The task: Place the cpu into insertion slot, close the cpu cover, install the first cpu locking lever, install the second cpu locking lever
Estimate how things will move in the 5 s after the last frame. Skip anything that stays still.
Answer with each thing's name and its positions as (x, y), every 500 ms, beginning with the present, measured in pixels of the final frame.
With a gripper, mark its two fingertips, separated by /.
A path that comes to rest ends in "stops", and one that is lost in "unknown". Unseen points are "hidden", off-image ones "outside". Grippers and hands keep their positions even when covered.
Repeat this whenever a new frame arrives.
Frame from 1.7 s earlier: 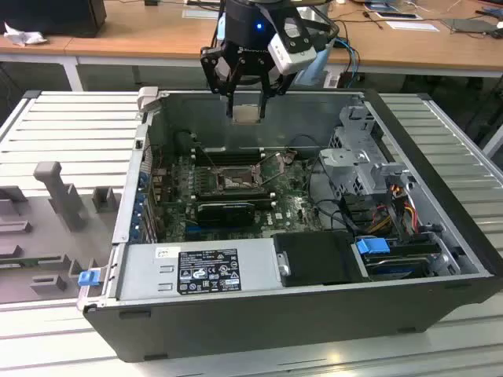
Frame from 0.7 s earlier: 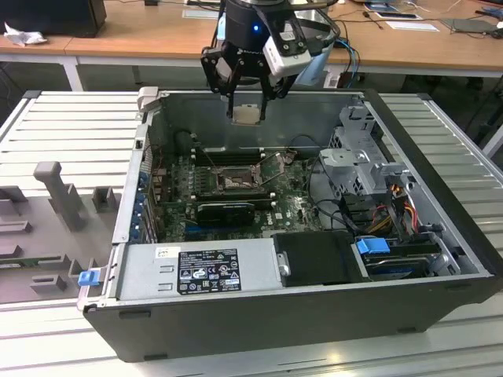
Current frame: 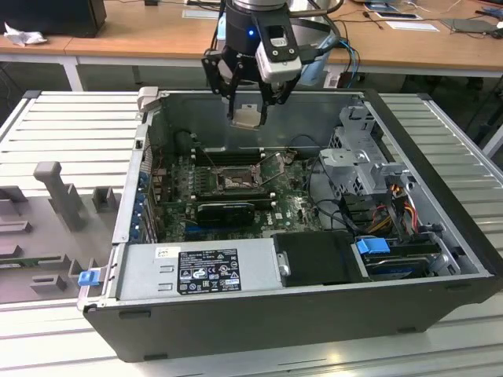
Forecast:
gripper: (261, 122)/(234, 118) (262, 124)/(236, 118) (262, 124)/(237, 118) (262, 125)/(237, 118) (262, 126)/(238, 118) (263, 127)/(240, 117) (263, 128)/(241, 117) (263, 129)/(243, 117) (263, 130)/(244, 118) stops

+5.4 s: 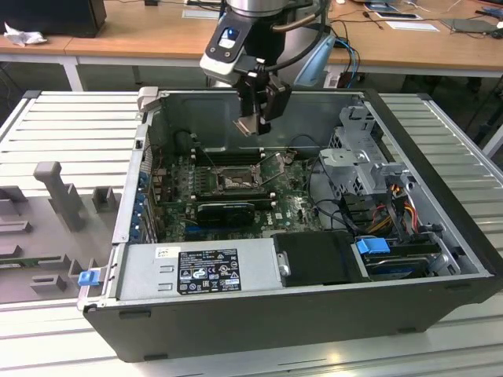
square silver CPU: (251, 125) (251, 127) (251, 130) (251, 132) (251, 135) (251, 137) (251, 140) (251, 142) (251, 144) stops
gripper: (262, 134)/(248, 119) (261, 135)/(250, 120) (261, 137)/(252, 121) (260, 139)/(252, 122) (259, 143)/(252, 127) (259, 147)/(252, 131) (258, 149)/(252, 133) (258, 152)/(252, 135) (258, 154)/(252, 138) stops

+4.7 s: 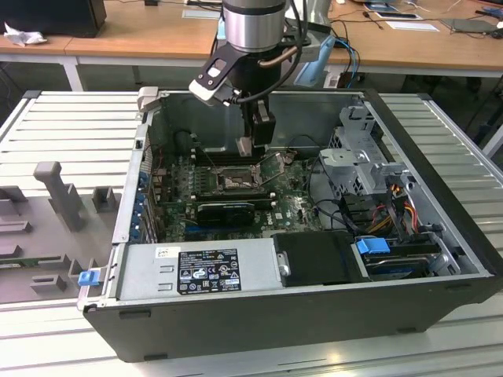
square silver CPU: (251, 146) (251, 148) (251, 150) (249, 154) (246, 159) (244, 163) (242, 165) (241, 166) (240, 167) (239, 168) (238, 171)
gripper: (257, 156)/(251, 140) (257, 158)/(251, 141) (256, 160)/(252, 144) (256, 164)/(252, 148) (249, 170)/(246, 154) (246, 175)/(243, 158) (244, 176)/(242, 160) (243, 176)/(240, 160) (241, 176)/(239, 160) (241, 178)/(238, 162) (241, 181)/(238, 165)

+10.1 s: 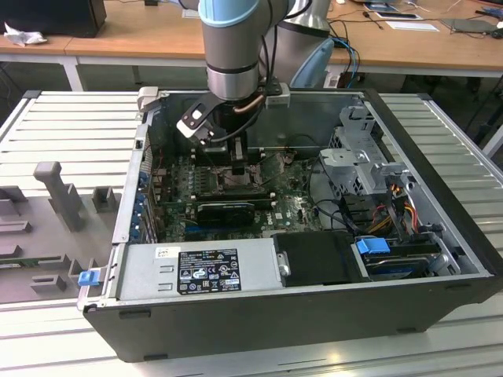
gripper: (239, 175)/(239, 175) (239, 172)/(239, 172) (239, 171)/(239, 171) (242, 170)/(242, 170) (245, 170)/(245, 170) (246, 166)/(246, 166) (246, 163)/(246, 163) (246, 161)/(246, 161) (246, 160)/(246, 159) stops

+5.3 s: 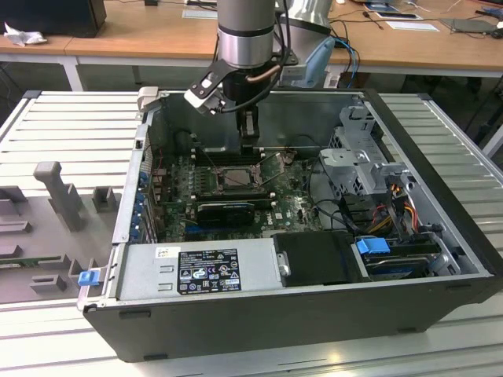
gripper: (247, 155)/(247, 155) (247, 152)/(247, 152) (248, 148)/(248, 148) (252, 143)/(252, 143) (259, 143)/(259, 143) (266, 143)/(266, 143) (272, 143)/(272, 143) (277, 143)/(277, 143) (285, 143)/(285, 143) (286, 148)/(285, 148) (286, 156)/(286, 156)

